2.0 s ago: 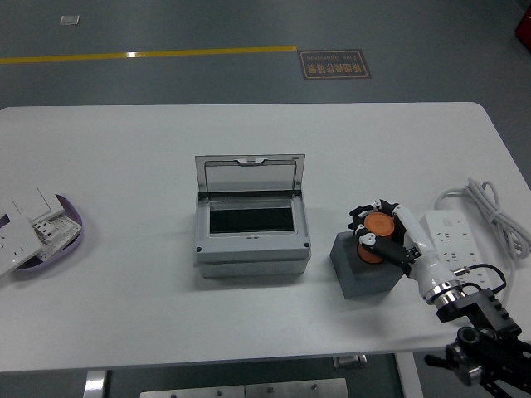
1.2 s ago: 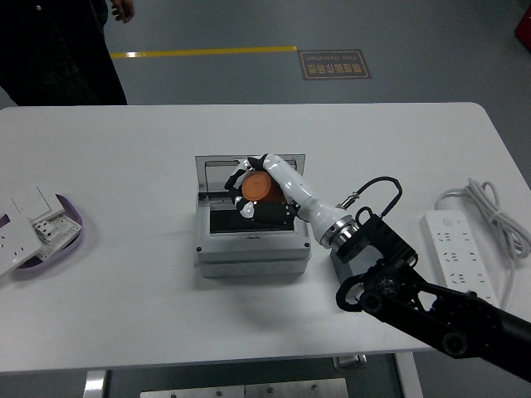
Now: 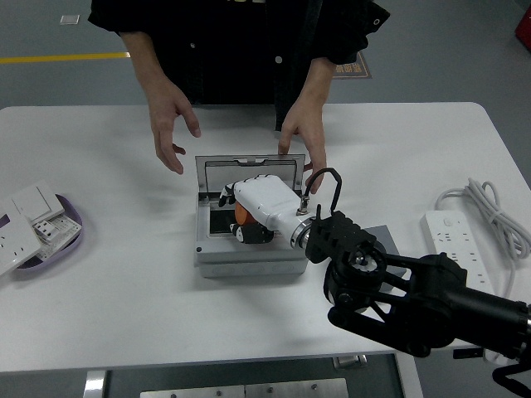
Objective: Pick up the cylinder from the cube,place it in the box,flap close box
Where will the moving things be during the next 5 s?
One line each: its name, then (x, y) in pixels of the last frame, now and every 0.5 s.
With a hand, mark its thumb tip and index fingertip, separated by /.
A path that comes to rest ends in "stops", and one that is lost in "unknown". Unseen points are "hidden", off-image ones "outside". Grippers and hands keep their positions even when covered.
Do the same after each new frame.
orange cylinder: (256, 216) (260, 220) (258, 223) (257, 223) (249, 228) (241, 233) hidden hidden hidden hidden hidden
transparent hinged box lid: (250, 175) (250, 175) (250, 175) (250, 175) (250, 175) (250, 179) (253, 207) (253, 212) stops
black and white robot hand: (231, 226)/(221, 204) (227, 224)/(222, 212) (222, 218)/(217, 192) (216, 181)/(222, 151) (224, 162)/(232, 139) (238, 177)/(245, 156) (251, 210)/(256, 189) (298, 177)/(301, 161) (414, 114)/(413, 101) (468, 96)/(479, 80) (474, 101)/(498, 75)
human hand on the left: (198, 135)/(181, 172) (216, 156)/(195, 199) (215, 156)/(195, 199) (217, 155)/(196, 199) (217, 155)/(196, 200) (216, 156)/(194, 200) (209, 168)/(186, 207) (69, 72)/(47, 104) outside outside outside
human hand on the right: (281, 154)/(314, 192) (279, 154)/(304, 195) (296, 185)/(302, 204) (265, 218)/(277, 237) (283, 154)/(307, 198) (282, 156)/(309, 197) (279, 172)/(318, 194) (167, 115)/(181, 128) outside outside outside

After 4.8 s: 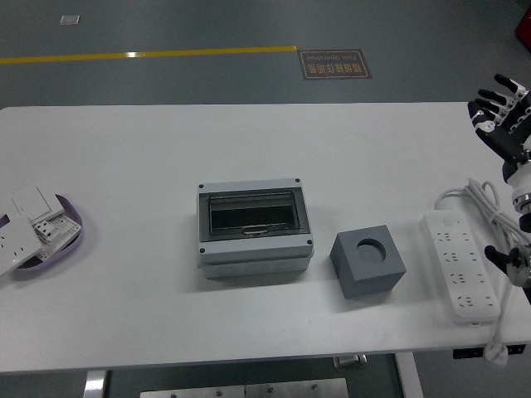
black and white robot hand: (471, 103)/(495, 77) (478, 98)/(502, 71) (486, 94)/(510, 67) (506, 93)/(523, 71) outside outside (524, 86)/(529, 68) (522, 87)/(529, 69) (519, 89)/(529, 71) (497, 94)/(514, 78) (487, 92)/(503, 75)

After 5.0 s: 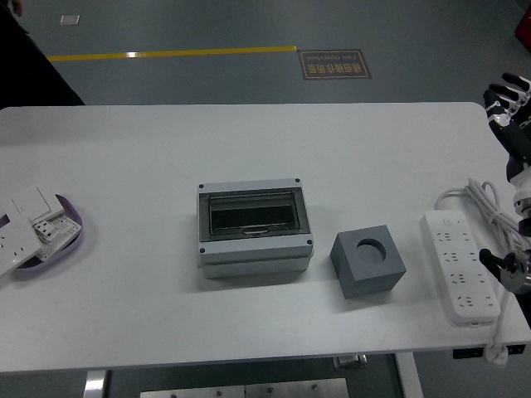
orange cylinder: hidden hidden hidden hidden hidden (309, 228) (343, 235) (377, 243) stops
transparent hinged box lid: (253, 212) (253, 212) (253, 210) (252, 193) (251, 175) stops
black and white robot hand: (487, 92)/(503, 75) (490, 92)/(506, 76) (493, 92)/(508, 77) (493, 93)/(507, 78) (497, 93)/(512, 79) (501, 92)/(516, 79) (505, 92)/(519, 80) (482, 111)/(495, 97) (419, 159)/(430, 141) (361, 215)/(368, 192) (353, 231)/(359, 208)
human hand on the right: (13, 10)/(19, 16) (144, 102)/(152, 139) (249, 178)/(258, 235) (250, 174)/(256, 206) (226, 195)/(212, 212) (264, 211)/(274, 243) (346, 193)/(364, 220) (282, 157)/(286, 166) (58, 99)/(69, 104) outside outside

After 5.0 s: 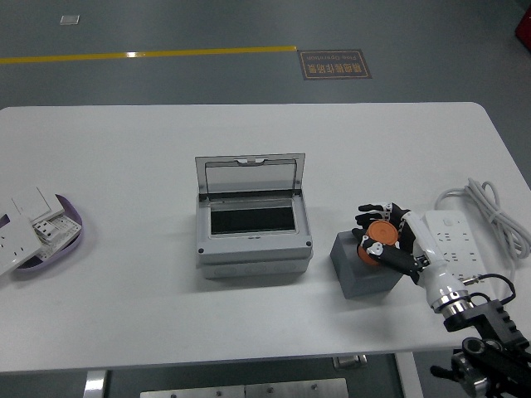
orange cylinder: (377, 243) (377, 243) (377, 233) (341, 205) (279, 202) (267, 204) (264, 207) (258, 217) (260, 227) stops
black and white robot hand: (353, 231)/(359, 208) (356, 229)/(356, 212) (357, 218)/(353, 206) (317, 193)/(312, 184) (253, 203)/(246, 196) (242, 210)/(235, 203) (240, 213)/(231, 201) (229, 226)/(222, 203) (223, 205)/(227, 171) (228, 166)/(236, 130) (231, 180)/(238, 149)
human hand on the left: outside outside outside outside outside (149, 76)/(151, 90) (179, 110)/(170, 137) (221, 156)/(196, 201) stops
human hand on the right: outside outside outside outside (139, 14)/(143, 20) (231, 39)/(236, 45) (288, 98)/(301, 119) (282, 155)/(307, 196) (284, 156)/(308, 198) stops

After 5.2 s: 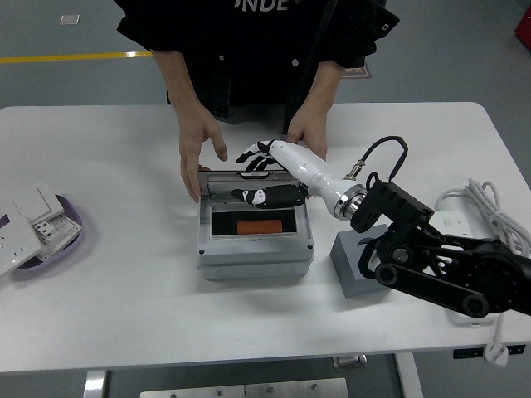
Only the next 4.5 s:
transparent hinged box lid: (253, 184) (254, 216) stops
black and white robot hand: (231, 192)/(237, 161) (236, 235)/(242, 208) (293, 160)/(293, 139) (424, 114)/(423, 92) (498, 81)/(496, 72) (508, 80)/(507, 71) (504, 82)/(503, 73) stops
human hand on the left: (224, 160)/(197, 201) (222, 168)/(189, 205) (86, 56)/(69, 84) outside outside outside outside outside outside outside
human hand on the right: (290, 153)/(312, 193) (294, 172)/(320, 201) (222, 107)/(228, 114) outside outside outside outside outside outside outside

